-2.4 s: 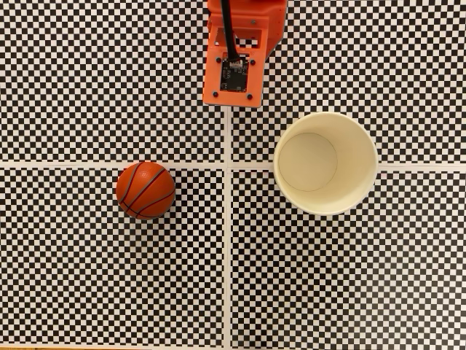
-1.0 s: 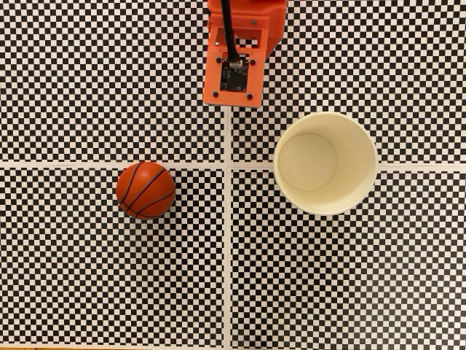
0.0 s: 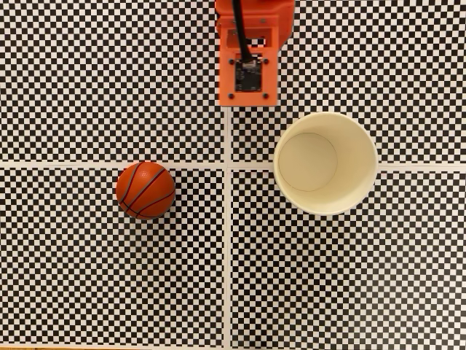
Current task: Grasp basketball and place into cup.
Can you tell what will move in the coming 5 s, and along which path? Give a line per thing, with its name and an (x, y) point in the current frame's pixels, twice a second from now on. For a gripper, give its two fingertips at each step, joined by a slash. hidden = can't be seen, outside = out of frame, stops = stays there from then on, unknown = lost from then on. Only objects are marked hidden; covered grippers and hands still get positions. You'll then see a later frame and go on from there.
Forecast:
orange robot gripper: (244, 89)/(251, 89) (240, 98)/(248, 98) (235, 95)/(243, 95) (226, 111)/(236, 112) (168, 151)/(188, 155) (117, 178)/(152, 187) (111, 174)/(164, 191) (119, 184)/(178, 202) (119, 189)/(177, 205) (115, 184)/(167, 203) (119, 184)/(171, 201)

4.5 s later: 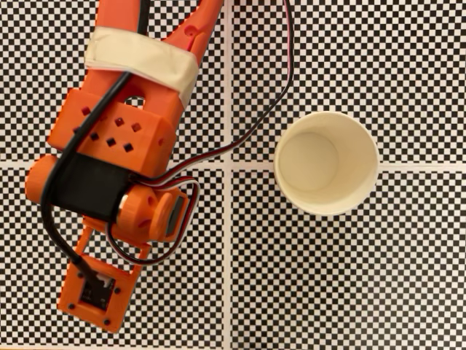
orange robot gripper: (115, 184)/(167, 203) (119, 184)/(171, 201) (121, 187)/(174, 204) (122, 188)/(176, 204) (122, 185)/(175, 202) (121, 184)/(174, 202) (120, 184)/(173, 201) (120, 183)/(171, 201) (119, 183)/(170, 201) (122, 184)/(173, 202) (124, 179)/(182, 196)

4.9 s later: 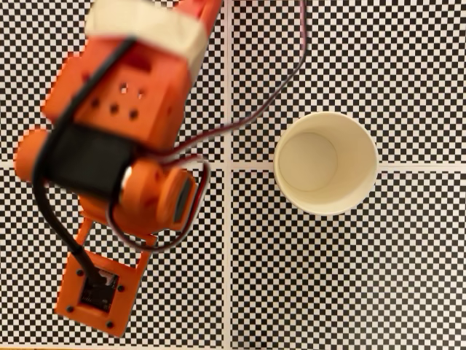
small orange basketball: hidden (178, 176) (252, 150) (317, 134) (340, 157) (341, 164) (332, 168) (319, 170) (309, 167) stops
orange robot gripper: (119, 182)/(174, 200) (146, 168)/(212, 182) (219, 147)/(288, 150) (283, 137)/(354, 129) (306, 159)/(377, 149) (306, 166)/(378, 155) (291, 170)/(376, 159) (281, 175)/(375, 165) (278, 173)/(369, 165) (232, 141)/(317, 141) (190, 75)/(264, 81)

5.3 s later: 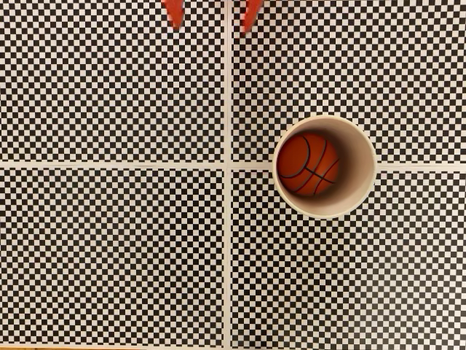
orange robot gripper: (177, 28)/(244, 35) (189, 37)/(250, 42) (195, 77)/(247, 80) (210, 106)/(243, 108) (225, 105)/(240, 106) (231, 98)/(239, 99) (235, 91)/(242, 92) (231, 89)/(238, 90) (224, 88)/(231, 89) stops

